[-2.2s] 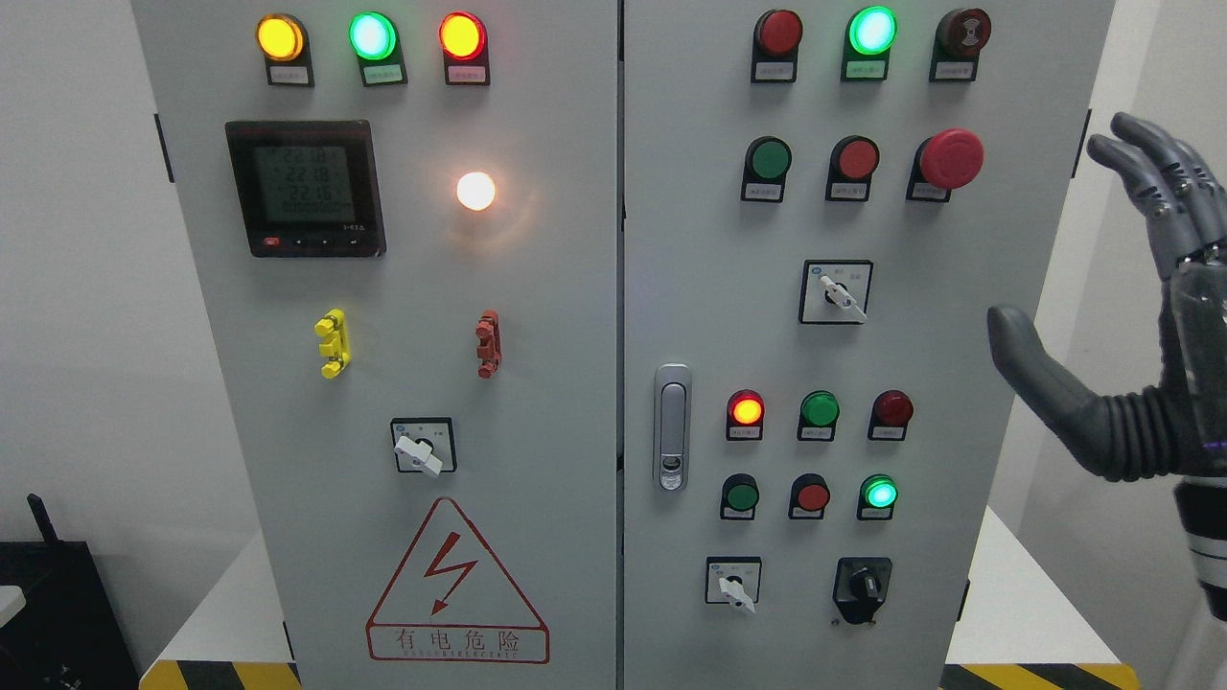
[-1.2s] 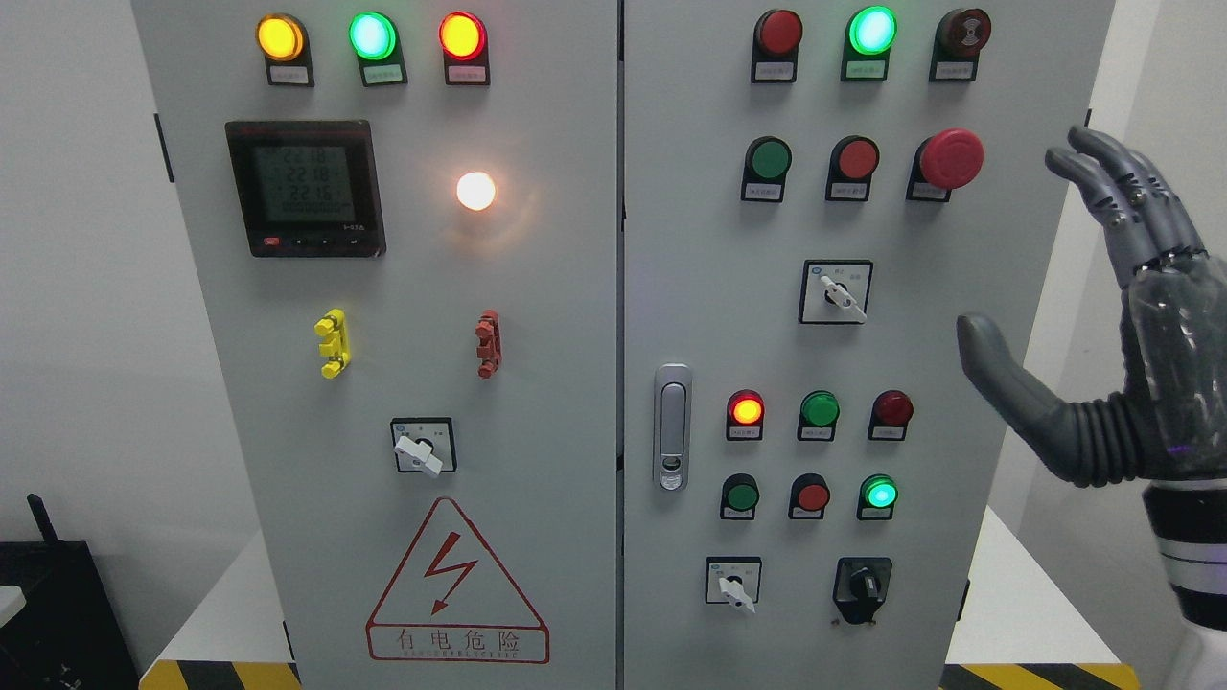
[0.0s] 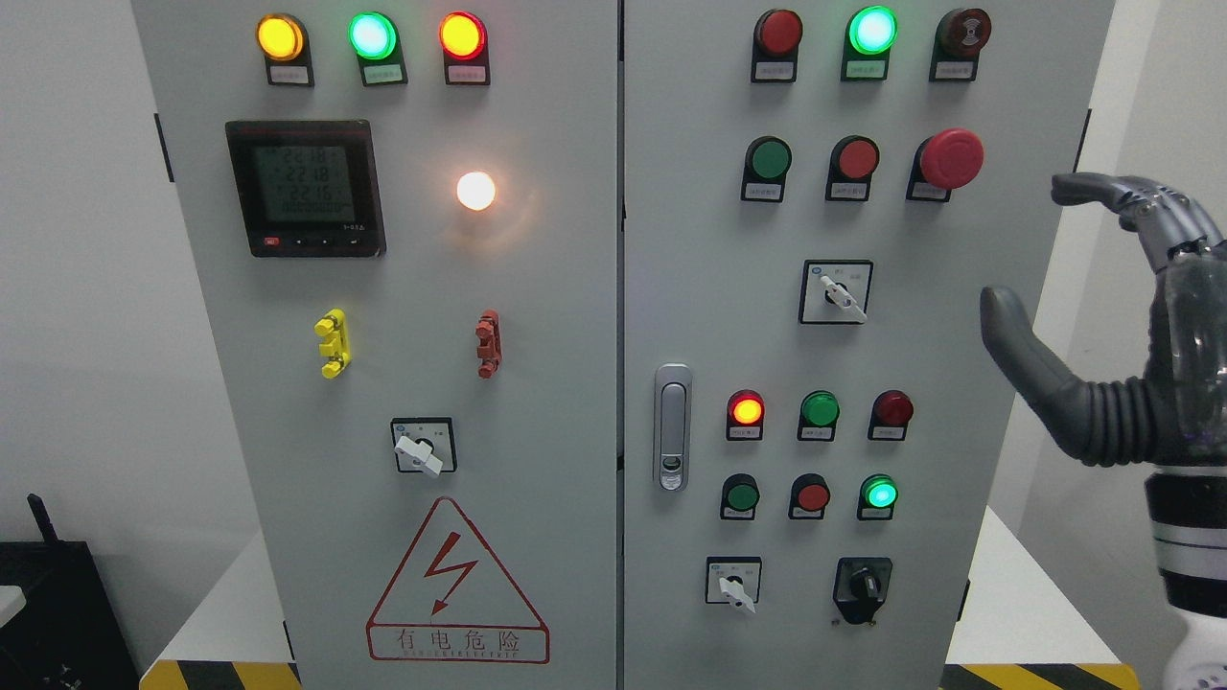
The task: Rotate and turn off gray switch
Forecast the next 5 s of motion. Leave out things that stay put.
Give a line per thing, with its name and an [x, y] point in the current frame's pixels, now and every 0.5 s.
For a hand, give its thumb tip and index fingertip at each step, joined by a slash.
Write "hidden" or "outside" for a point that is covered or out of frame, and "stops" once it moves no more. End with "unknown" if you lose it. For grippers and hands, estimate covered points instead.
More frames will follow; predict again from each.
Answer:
five-fingered robot hand: [995, 295]/[1056, 188] [964, 307]/[1007, 255] [916, 316]/[966, 273] [872, 331]/[924, 300] [855, 326]/[907, 304] [845, 319]/[896, 298] [834, 315]/[886, 299] [827, 312]/[876, 301] [820, 309]/[867, 302] stops

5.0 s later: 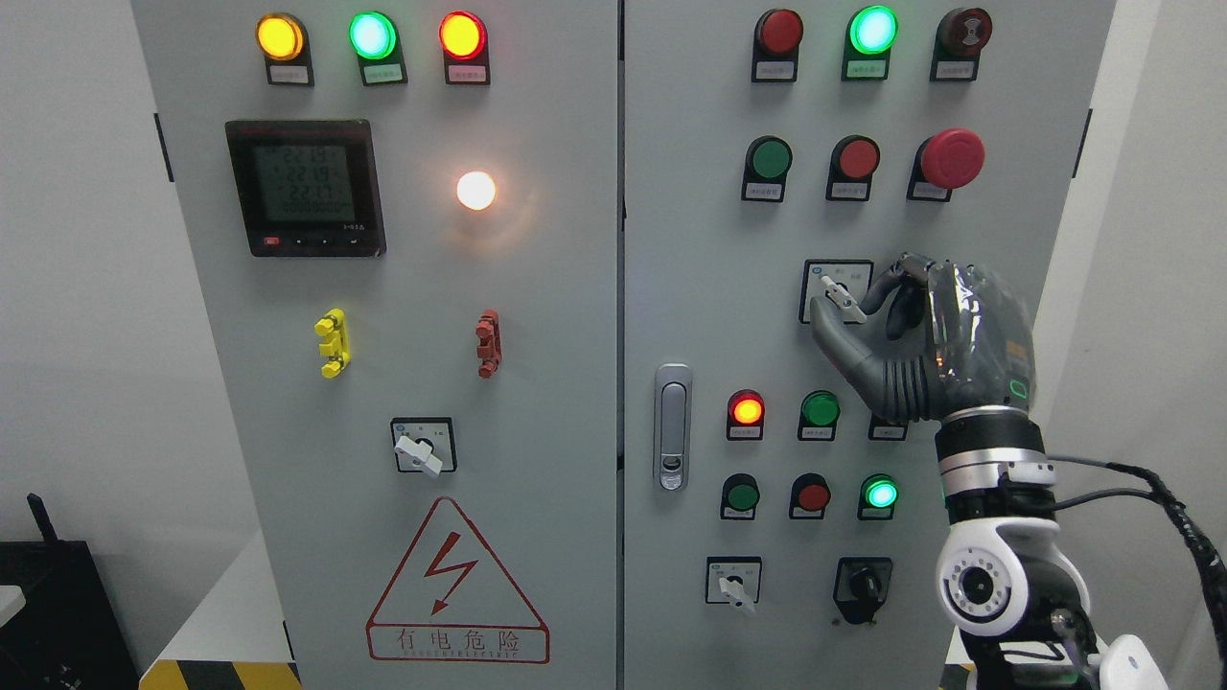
five-fingered robot hand: [819, 303]/[863, 305] [819, 297]/[859, 305] [817, 294]/[856, 306] [815, 292]/[854, 310] [815, 289]/[852, 313] [812, 288]/[847, 317] [807, 288]/[843, 322] [807, 287]/[844, 324] [812, 285]/[850, 321] [828, 279]/[860, 306] [839, 286]/[867, 288]

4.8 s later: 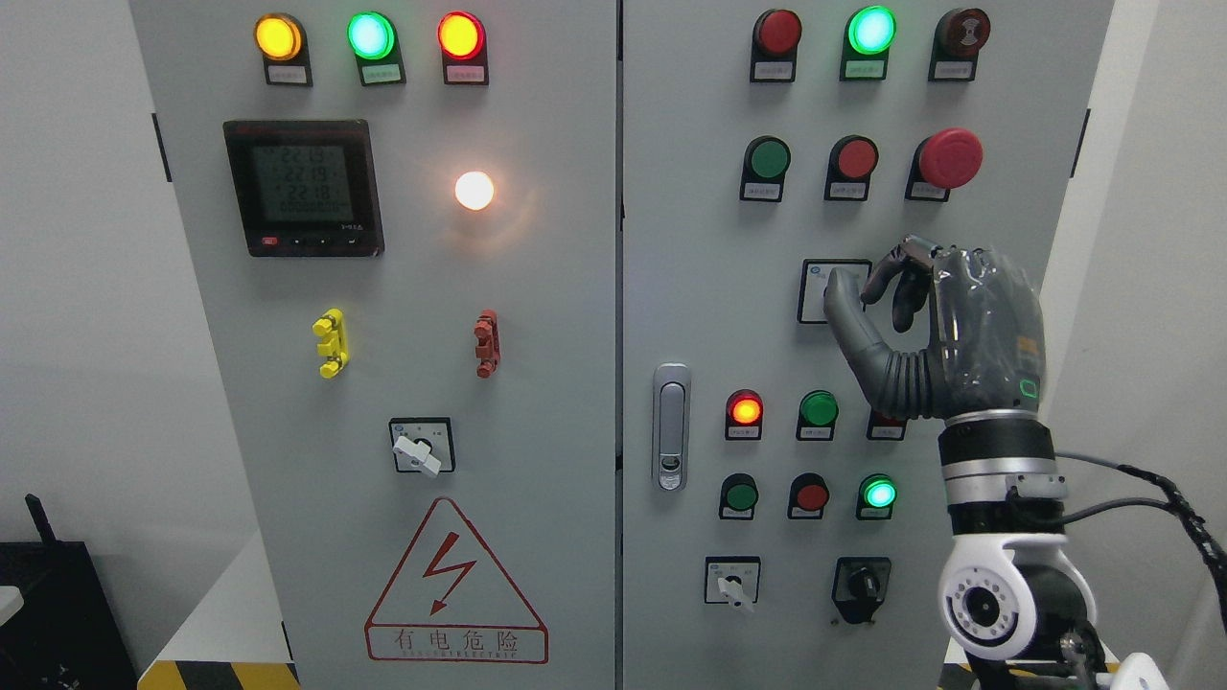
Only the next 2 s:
five-fingered robot hand: [838, 276]/[867, 297] [841, 308]/[872, 271] [852, 365]/[904, 247] [876, 387]/[945, 253] [890, 401]/[970, 257]

